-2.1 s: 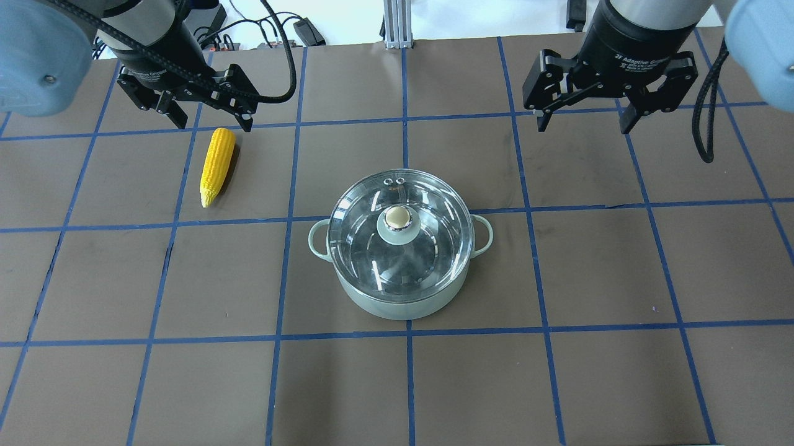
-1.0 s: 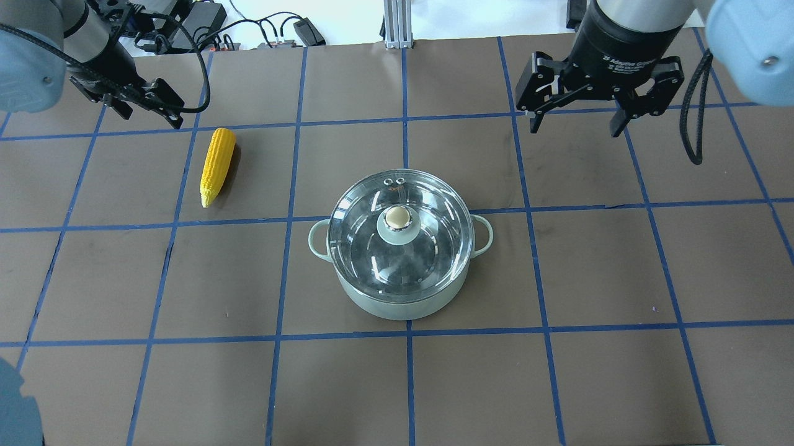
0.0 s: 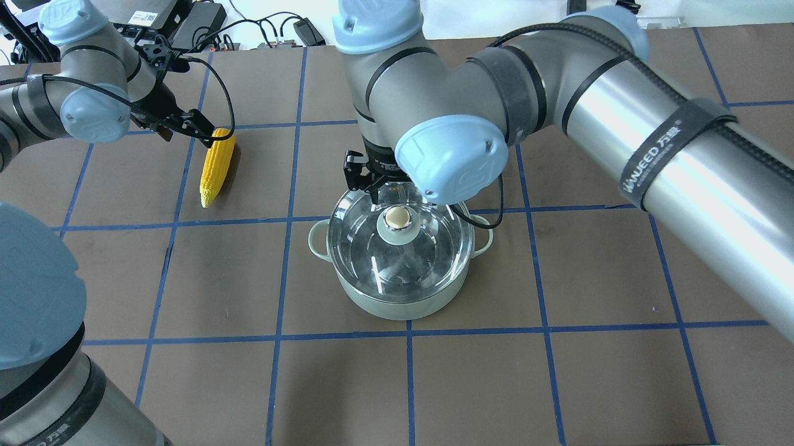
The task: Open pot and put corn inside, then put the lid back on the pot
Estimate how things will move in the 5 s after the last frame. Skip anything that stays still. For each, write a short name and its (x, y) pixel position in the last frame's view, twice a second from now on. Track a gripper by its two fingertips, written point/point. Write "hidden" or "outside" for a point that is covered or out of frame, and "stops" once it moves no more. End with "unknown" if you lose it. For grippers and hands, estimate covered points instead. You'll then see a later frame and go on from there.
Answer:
yellow corn cob: (217, 166) (217, 166) (217, 166) (215, 163) (231, 156) (287, 149) (359, 167) (379, 206) (396, 246) (404, 247) (402, 244)
glass pot lid: (401, 234) (401, 234) (401, 234) (406, 226) (455, 197) (566, 161) (591, 157) (591, 161) stops
robot's left gripper: (164, 135)/(203, 140) (183, 147)/(219, 148) (193, 150)/(227, 149) (203, 150)/(220, 150) (204, 136)/(223, 135) (262, 126)/(280, 125) (359, 149)/(378, 148) (387, 202)/(406, 201) (387, 231)/(405, 231) (380, 228)/(406, 227) (360, 196)/(410, 193)
robot's right gripper: (380, 199)/(435, 201) (374, 220)/(424, 222) (381, 223)/(417, 224) (386, 216)/(415, 217) (424, 180)/(458, 183) (549, 140)/(588, 142) (582, 139)/(622, 140) (581, 144)/(621, 145) stops

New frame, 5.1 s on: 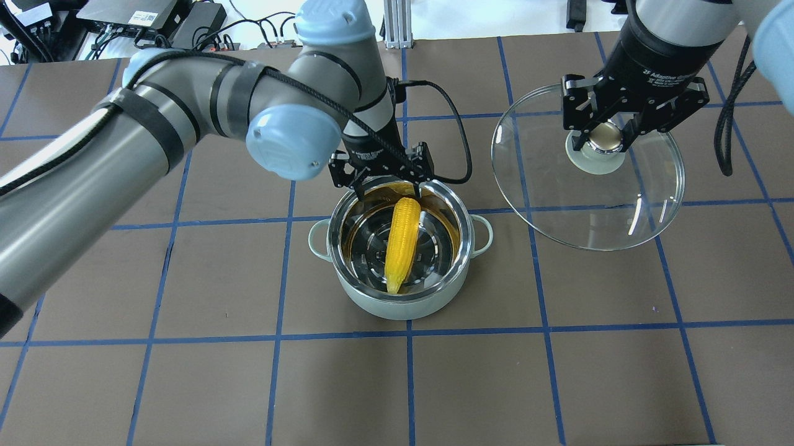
glass pot lid: (588, 166) (539, 180) (475, 198) (411, 216) (401, 224) (401, 228) (401, 230) (401, 230) stops
robot's left gripper: (355, 184)/(406, 180) (292, 118)/(348, 119) (187, 92)/(246, 91) (160, 87)/(222, 84) (164, 108)/(225, 106) (167, 112)/(228, 110) stops
robot's right gripper: (579, 146)/(618, 148) (548, 156)/(586, 158) (428, 186)/(462, 189) (386, 201)/(417, 204) (387, 211)/(416, 215) (386, 215)/(415, 219) (387, 217)/(415, 221) (385, 219)/(414, 223) (380, 220)/(408, 224) (382, 222)/(410, 226) (383, 227)/(412, 230)

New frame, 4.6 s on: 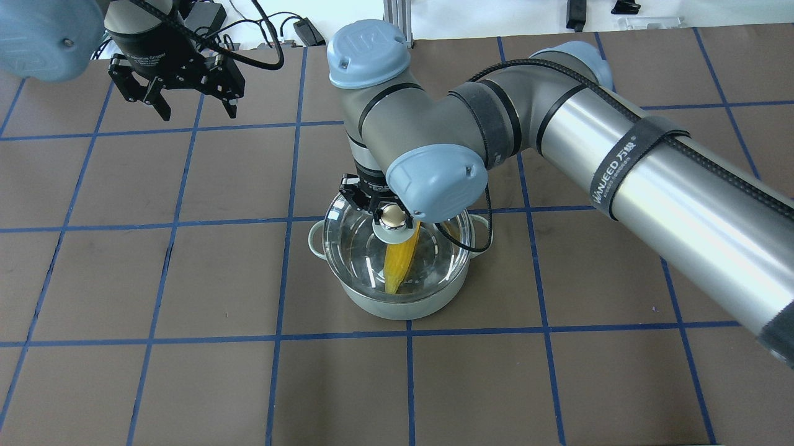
robot's right gripper: (382, 223)/(410, 226) (384, 227)/(412, 230) (383, 226)/(412, 229) (386, 223)/(415, 226) (386, 223)/(415, 226) (386, 223)/(414, 226) (385, 223)/(415, 226) (374, 221)/(428, 226) (377, 225)/(427, 230) (388, 226)/(416, 229) (387, 224)/(416, 227)

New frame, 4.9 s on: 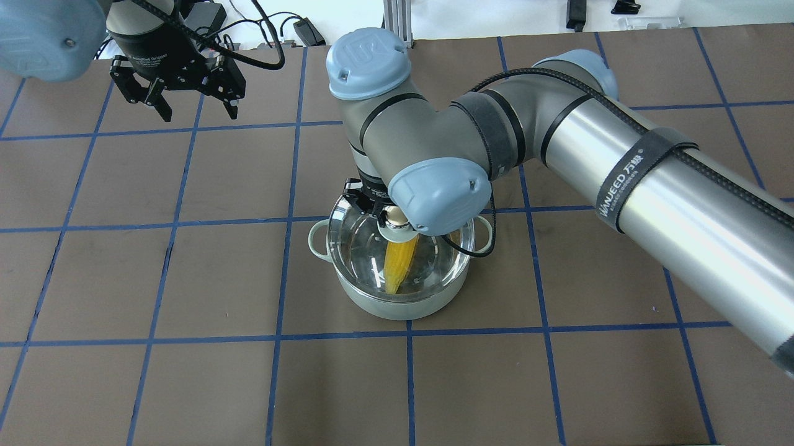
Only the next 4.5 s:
robot's right gripper: (387, 224)/(416, 227) (388, 224)/(416, 227) (386, 221)/(415, 225) (387, 225)/(415, 229) (386, 225)/(414, 229) (387, 228)/(415, 232) (386, 228)/(418, 232) (379, 208)/(436, 215) (470, 168)/(539, 170) (554, 135)/(626, 136)

